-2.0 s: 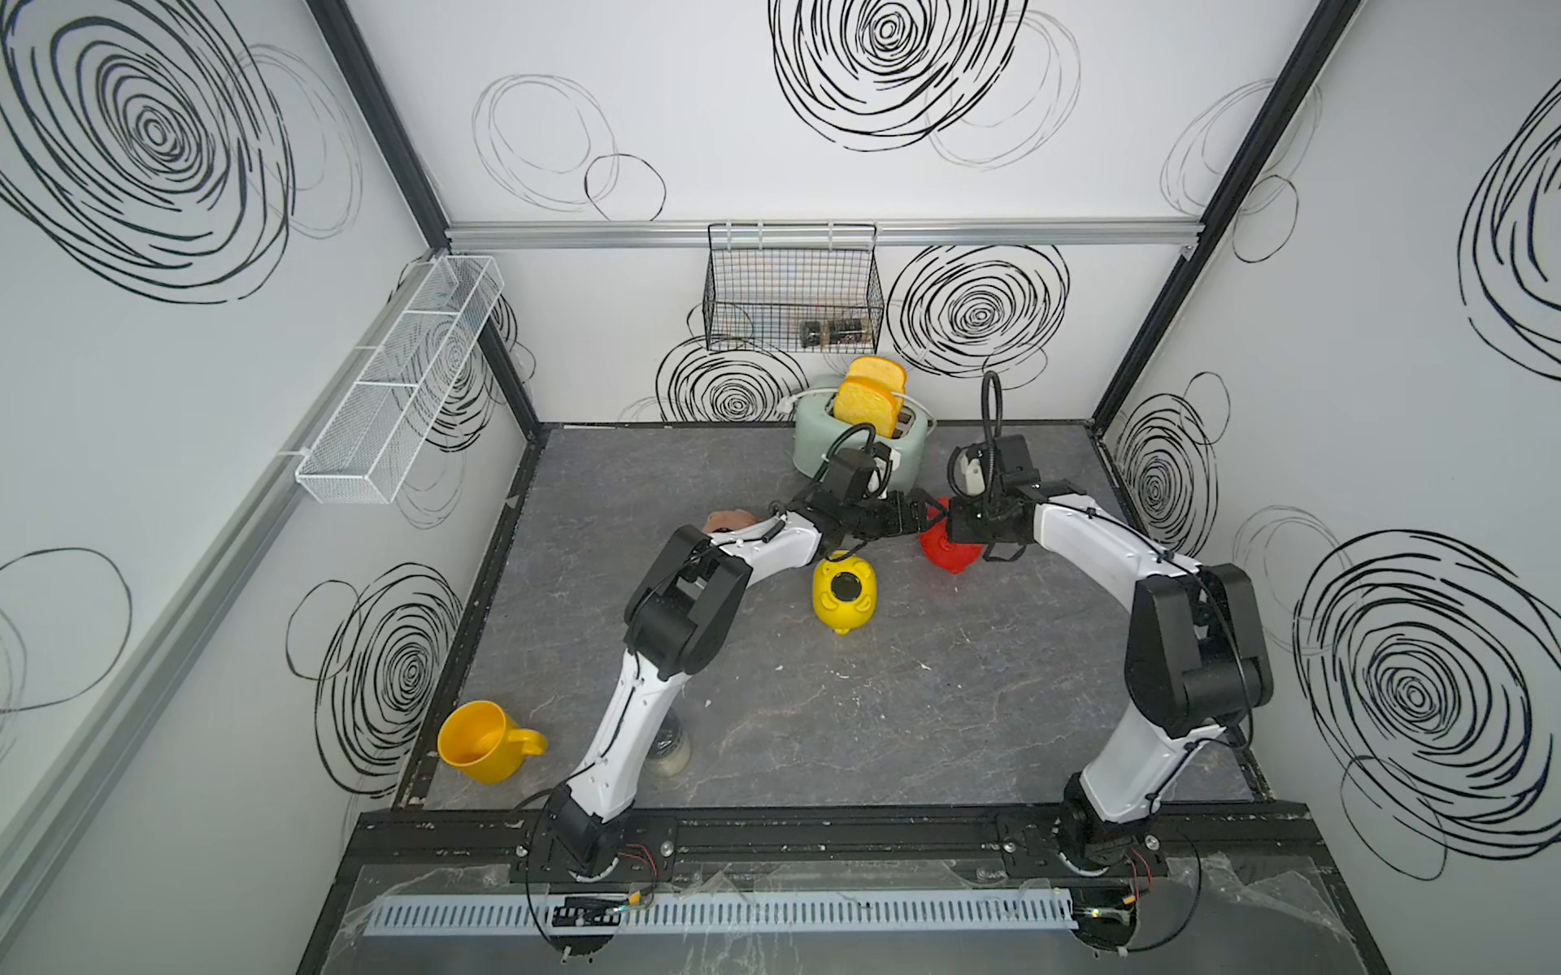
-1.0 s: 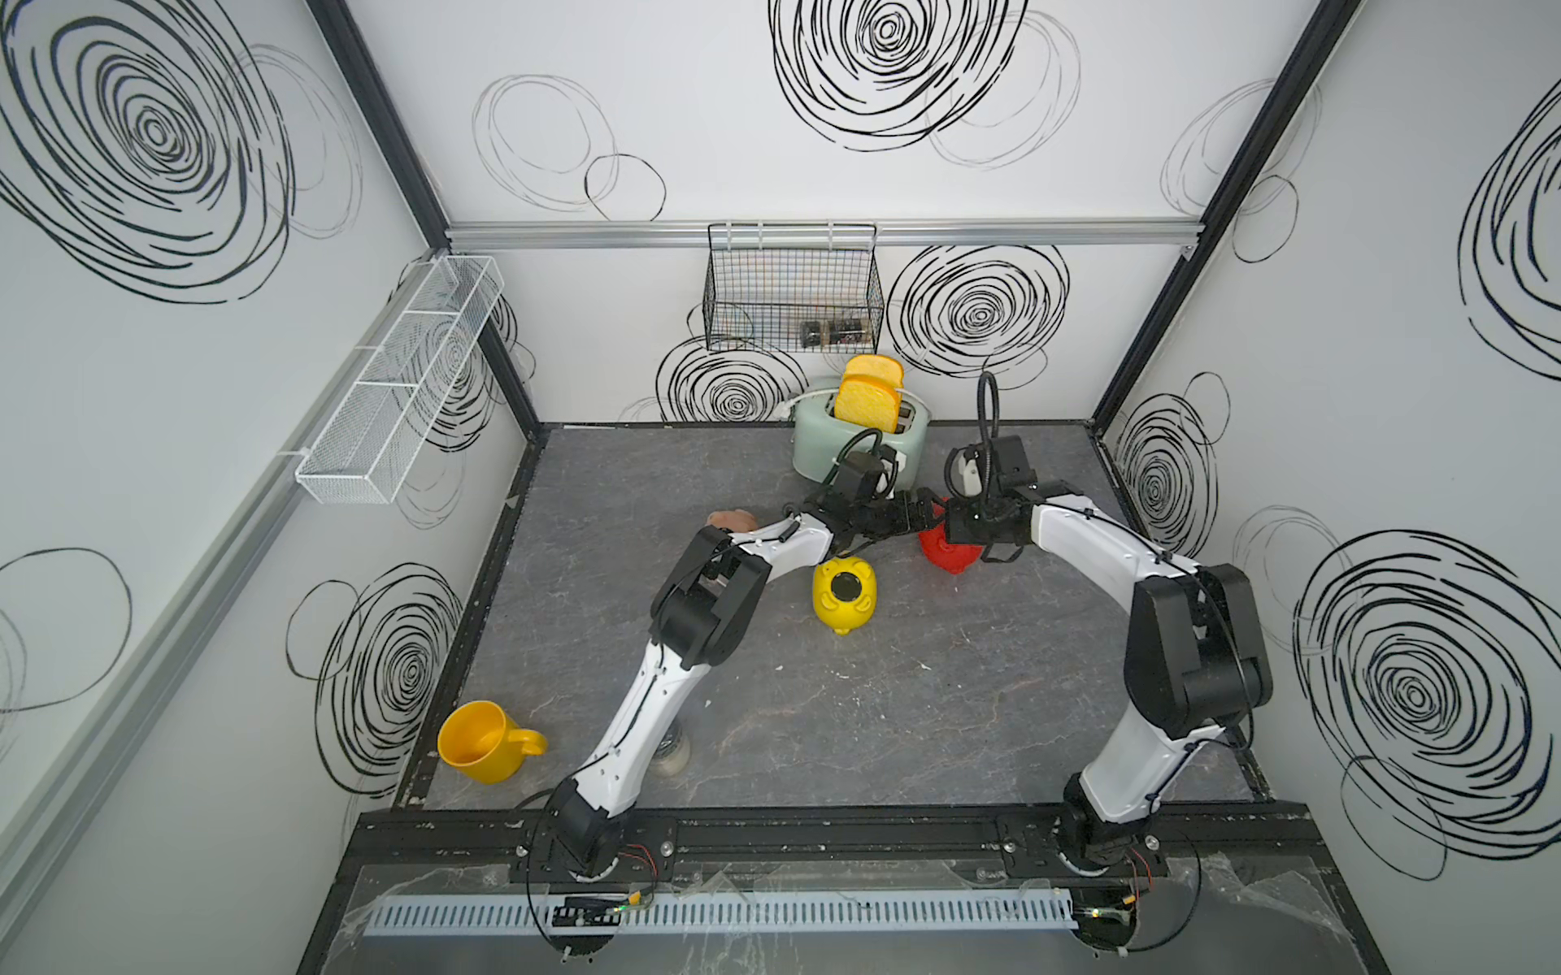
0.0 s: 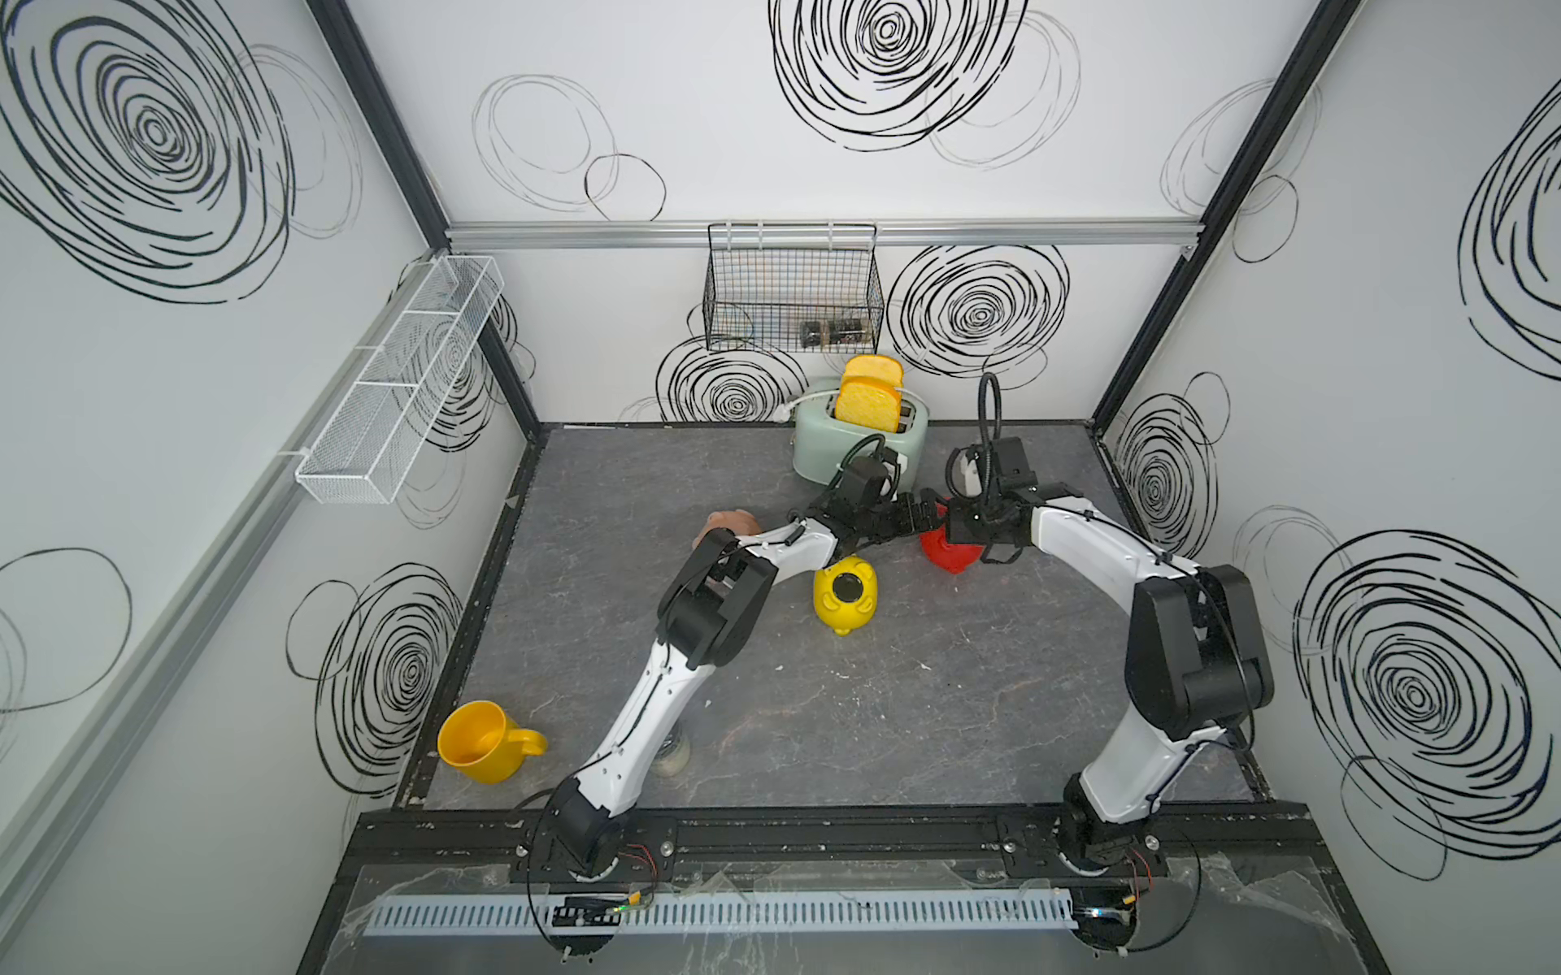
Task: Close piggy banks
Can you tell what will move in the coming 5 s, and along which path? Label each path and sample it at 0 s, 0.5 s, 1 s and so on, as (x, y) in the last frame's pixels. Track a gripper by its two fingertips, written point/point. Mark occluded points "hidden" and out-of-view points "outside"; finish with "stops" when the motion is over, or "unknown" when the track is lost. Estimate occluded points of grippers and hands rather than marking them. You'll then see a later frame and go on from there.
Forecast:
robot's right gripper: (955, 528)/(956, 528) (957, 529)/(958, 529) (957, 533)/(958, 533) (957, 535)/(958, 536) (962, 535)/(963, 536) (962, 534)/(964, 536) (960, 536)/(964, 539) (962, 535)/(966, 540) (961, 534)/(967, 541) (973, 532)/(982, 541) (983, 525)/(994, 534)

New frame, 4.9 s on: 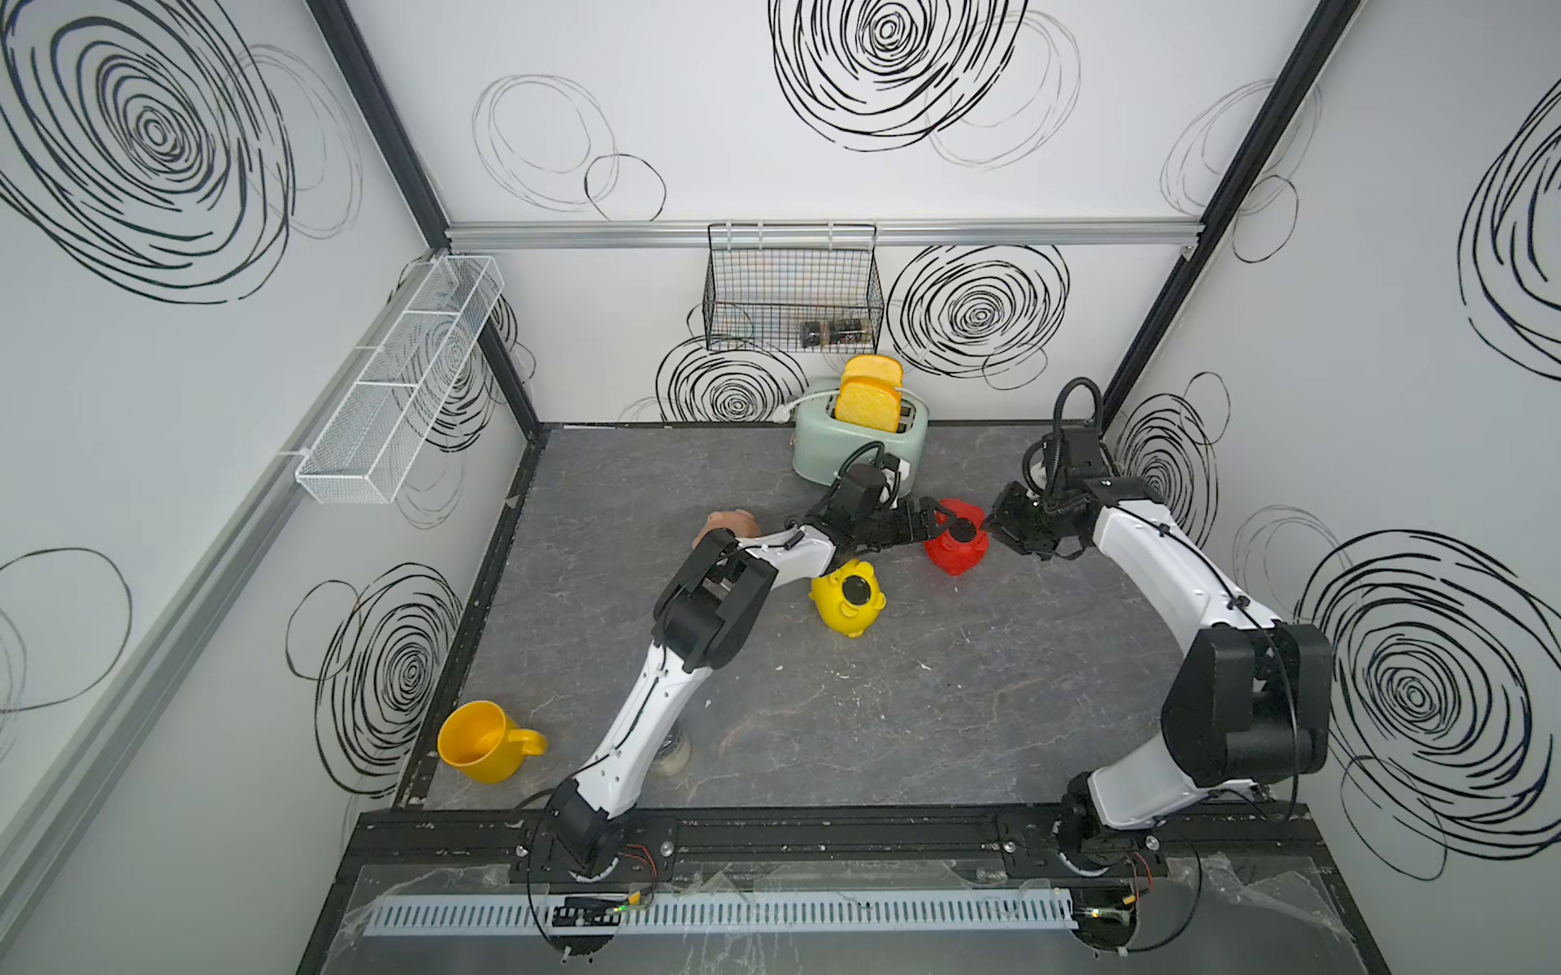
robot's left gripper: (923, 526)/(958, 518) (925, 522)/(960, 515) (923, 519)/(959, 513) (918, 505)/(956, 504) (902, 486)/(948, 497) (780, 483)/(841, 501) (620, 569)/(687, 563) (570, 592)/(635, 571) (555, 591)/(617, 569) (570, 570)/(632, 557) (600, 563)/(666, 561)
robot's right gripper: (983, 524)/(993, 533) (983, 530)/(994, 539) (981, 532)/(993, 542) (979, 535)/(992, 545) (993, 512)/(1011, 522) (1010, 505)/(1036, 512) (1040, 536)/(1097, 553) (1043, 556)/(1103, 572) (1035, 576)/(1091, 595) (1039, 563)/(1094, 583) (1041, 562)/(1095, 582)

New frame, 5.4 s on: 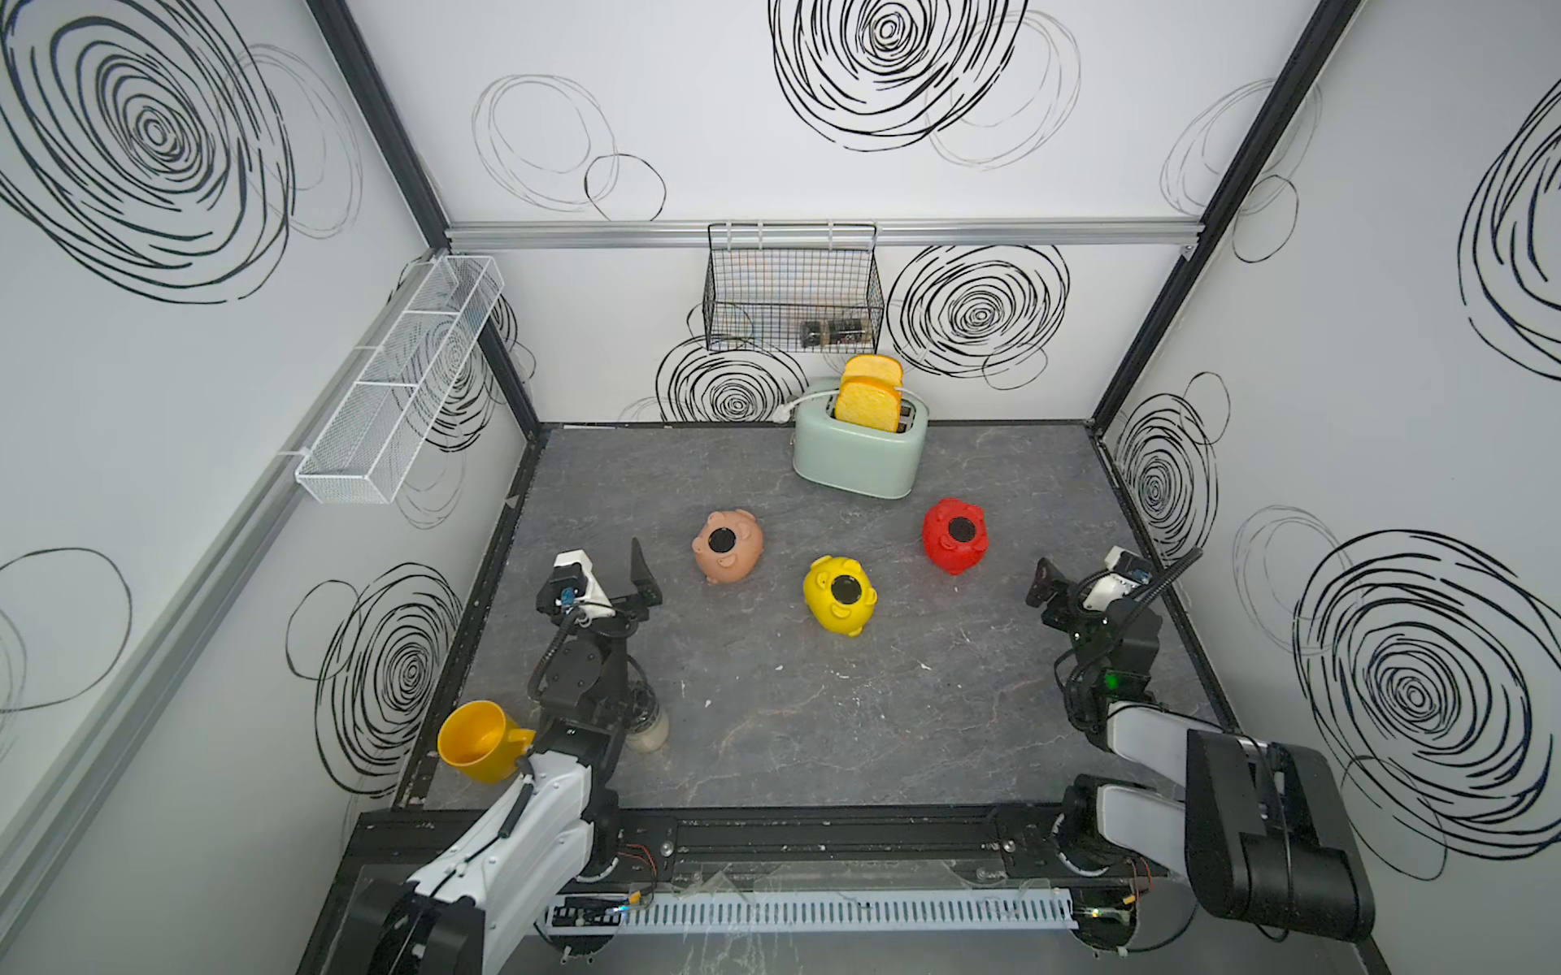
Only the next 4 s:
robot's left gripper: (565, 555)/(632, 541) (542, 567)/(603, 543) (578, 516)/(646, 505) (526, 564)/(588, 534) (536, 562)/(598, 536) (573, 552)/(635, 537) (580, 544)/(642, 535) (593, 558)/(652, 552) (606, 549)/(665, 547)
robot's right gripper: (1042, 561)/(1097, 582) (1043, 561)/(1097, 581) (1043, 561)/(1098, 582) (1042, 561)/(1097, 582) (1042, 558)/(1096, 578) (1041, 558)/(1096, 578) (1042, 558)/(1096, 579) (1041, 556)/(1097, 577) (1005, 558)/(1063, 565)

